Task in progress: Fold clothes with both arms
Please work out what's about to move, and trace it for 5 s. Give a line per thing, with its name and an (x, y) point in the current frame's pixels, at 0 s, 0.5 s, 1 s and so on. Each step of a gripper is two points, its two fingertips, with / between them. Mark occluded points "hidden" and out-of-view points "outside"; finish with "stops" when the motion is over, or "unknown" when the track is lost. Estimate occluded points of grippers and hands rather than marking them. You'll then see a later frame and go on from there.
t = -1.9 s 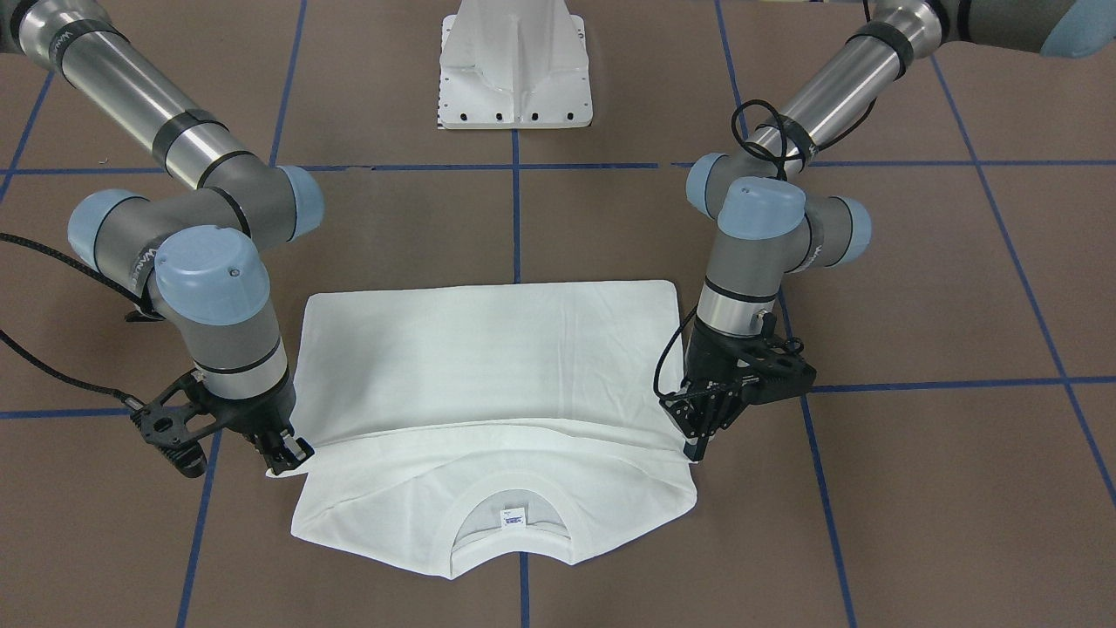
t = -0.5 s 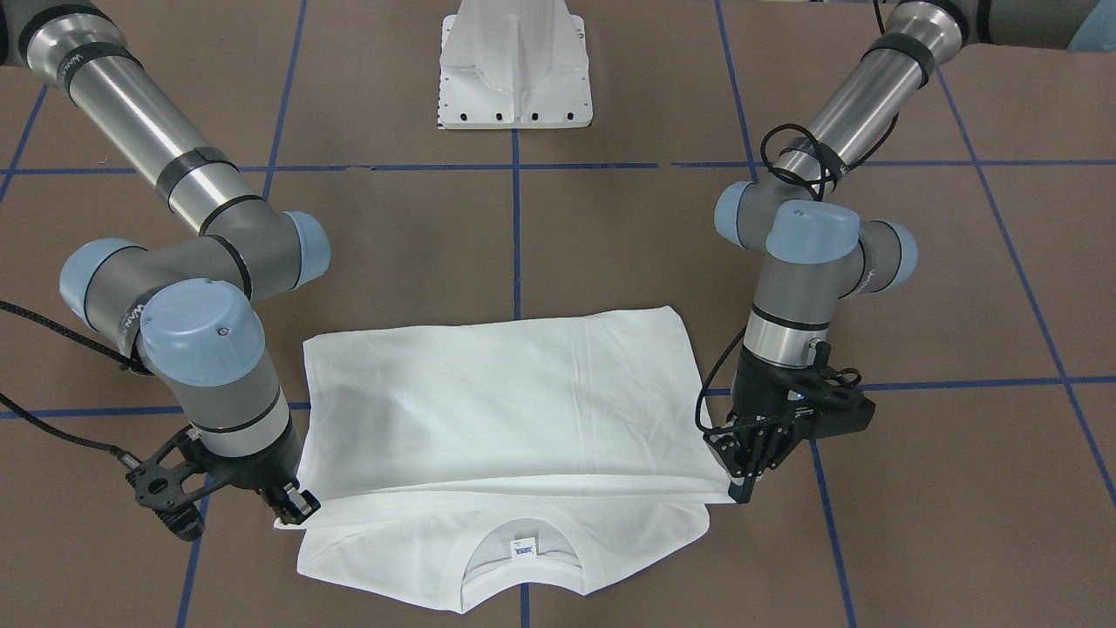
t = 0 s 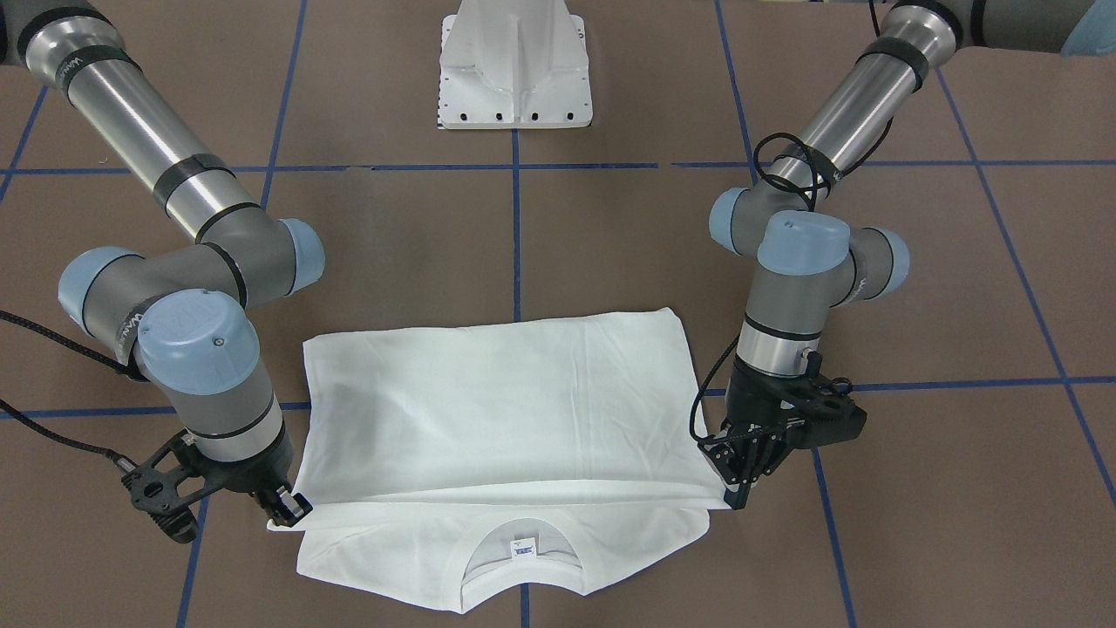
white T-shirt: (506, 454) (504, 454) (504, 454) (505, 454) (506, 454) (506, 454) (506, 454) (506, 454) (506, 454) (464, 407) (413, 347)
robot's left gripper: (734, 505)/(734, 506) (726, 517)/(726, 518) (728, 519)/(727, 519) (734, 516)/(733, 516) (750, 514)/(733, 517) (762, 515)/(737, 520) (767, 510)/(742, 514) (769, 510)/(744, 514) (773, 507)/(747, 511) (772, 502)/(747, 506) (746, 474)/(721, 475)
robot's right gripper: (284, 517)/(282, 516) (281, 517)/(280, 516) (281, 520)/(278, 518) (301, 534)/(273, 507) (311, 505)/(277, 473) (326, 404)/(294, 378) (327, 369)/(295, 343) (335, 363)/(305, 339) (328, 357)/(322, 351) (323, 327)/(322, 326) (304, 184)/(303, 184)

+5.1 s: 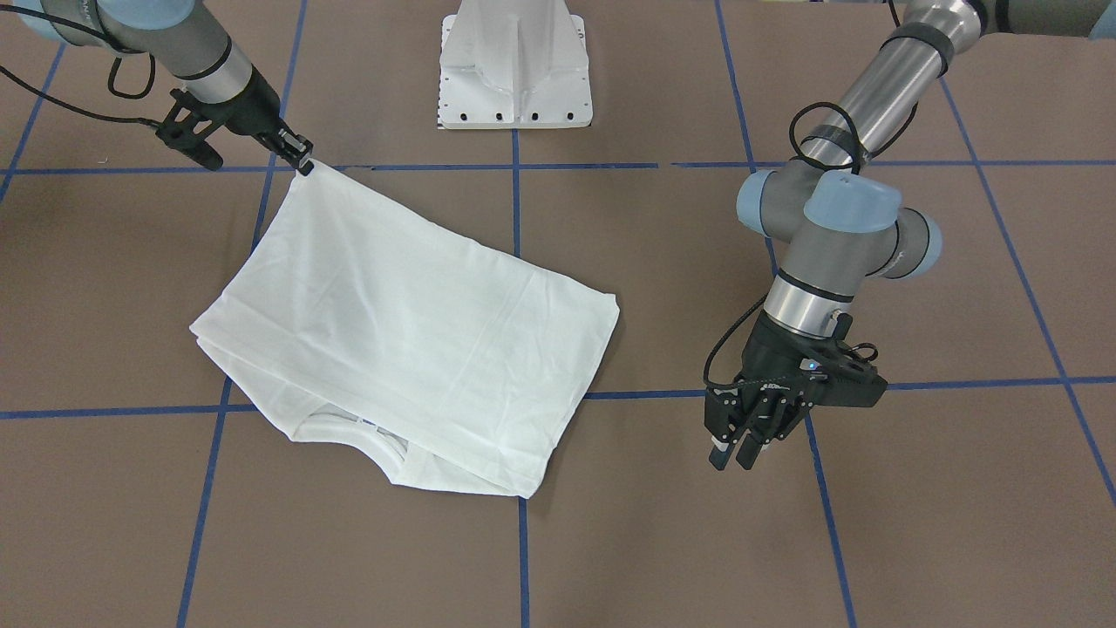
white T-shirt: (406, 340) (394, 284) (392, 279) (392, 279) (392, 279) (392, 279) (392, 279) (411, 292) (452, 321) (485, 356) (506, 391)
robot's left gripper: (741, 466)/(716, 467) (682, 375)/(655, 372) (640, 285)/(615, 281) (622, 250)/(595, 253) (604, 247)/(576, 252) (598, 258)/(571, 263) (588, 265)/(562, 270) (583, 281)/(576, 283) (620, 353)/(619, 353) (649, 485)/(649, 486) (650, 532)/(650, 532)
robot's right gripper: (308, 171)/(308, 170) (342, 104)/(341, 104) (360, 120)/(332, 103) (344, 194)/(307, 166) (328, 238)/(291, 209) (330, 238)/(293, 209) (331, 240)/(294, 211) (334, 241)/(297, 212) (334, 244)/(297, 216) (341, 254)/(304, 226) (375, 255)/(336, 230)

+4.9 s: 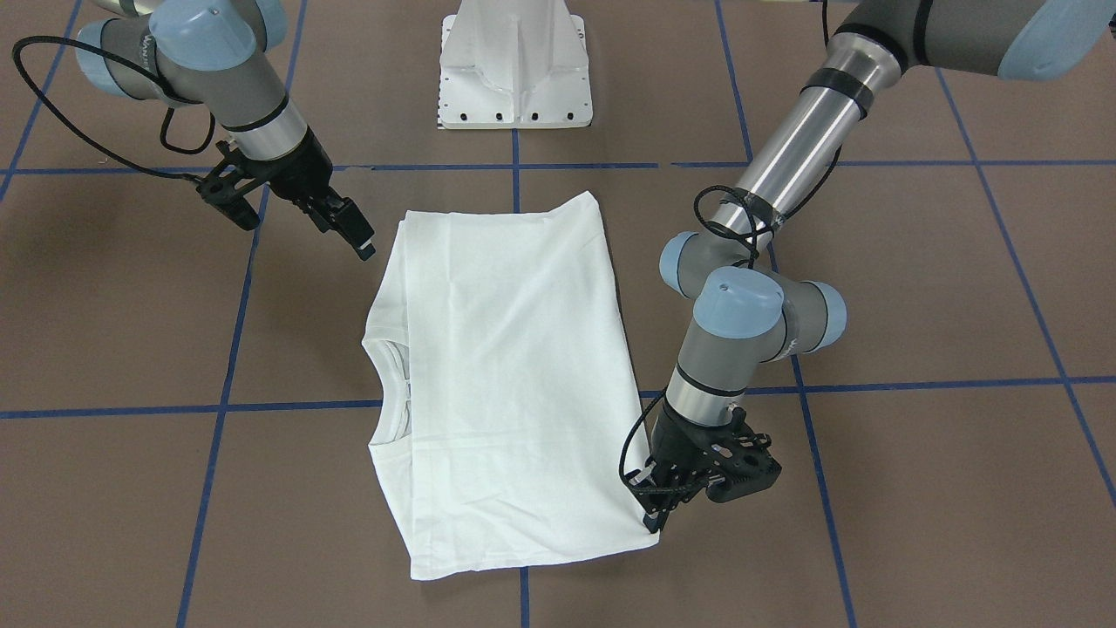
robot's left gripper: (652, 528)/(651, 528) (649, 540)/(647, 540) (657, 535)/(632, 541) (657, 533)/(632, 539) (660, 530)/(634, 536) (670, 525)/(645, 531) (679, 511)/(655, 517) (639, 393)/(618, 393) (640, 242)/(621, 242) (616, 205)/(594, 207) (597, 201)/(575, 204)
robot's right gripper: (369, 256)/(331, 230) (394, 246)/(354, 224) (411, 231)/(372, 210) (421, 228)/(382, 207) (432, 232)/(396, 212) (424, 233)/(407, 222) (420, 224)/(418, 223) (420, 214)/(418, 213) (420, 205)/(418, 204) stops

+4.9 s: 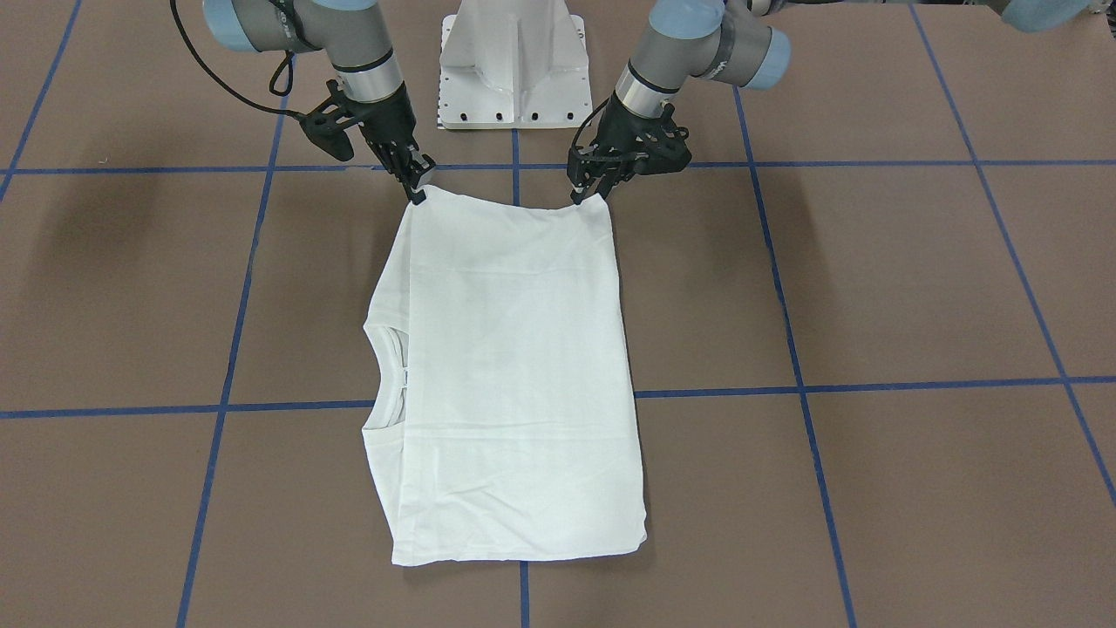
white T-shirt: (507, 382) (507, 382) (507, 382) (508, 370) (508, 348) (509, 326) (512, 330) (516, 356) (518, 368) stops
robot's left gripper: (597, 201)/(574, 204) (609, 207)/(588, 210) (608, 211)/(598, 213) (596, 199)/(595, 199) (597, 134)/(595, 135) (595, 144)/(594, 144) (612, 263)/(610, 263) (638, 339)/(636, 339) (643, 378)/(641, 378) (689, 424)/(666, 428) (736, 440)/(711, 441)
robot's right gripper: (419, 202)/(417, 201) (419, 202)/(417, 201) (419, 201)/(418, 200) (419, 200)/(418, 199) (407, 152)/(406, 152) (407, 145)/(405, 144) (419, 251)/(417, 250) (418, 335)/(416, 334) (429, 383)/(427, 381) (398, 447)/(378, 433) (314, 482)/(259, 451)

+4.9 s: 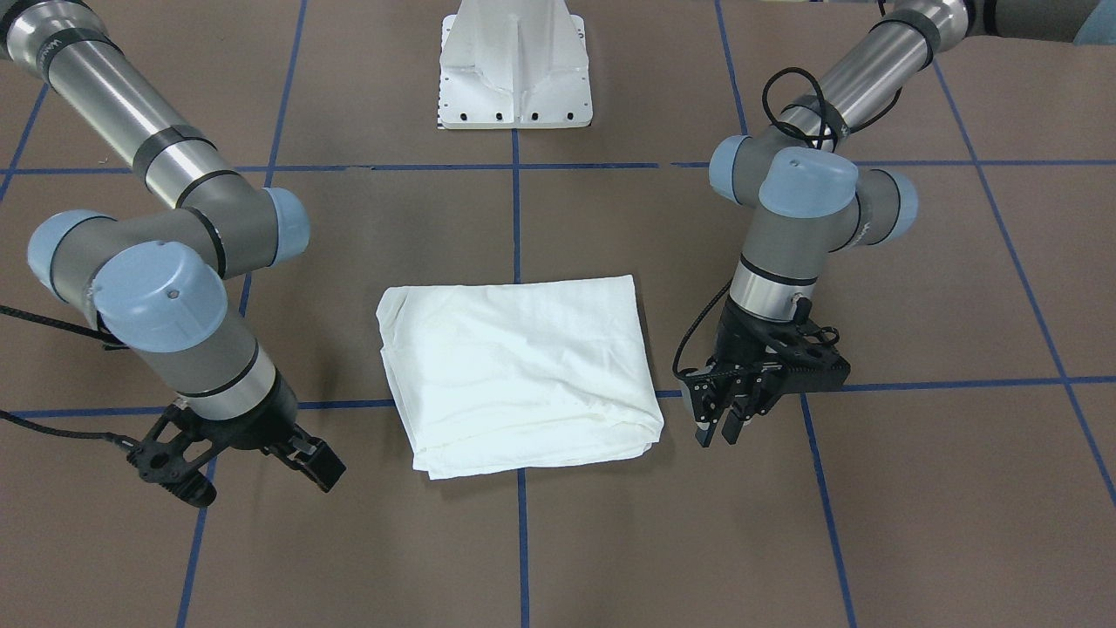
robot's left gripper: (726, 440)/(702, 443) (838, 423)/(813, 419) (1063, 397)/(1032, 388) outside outside outside outside stops
robot's right gripper: (332, 481)/(281, 450) (164, 454)/(101, 434) outside outside outside outside stops

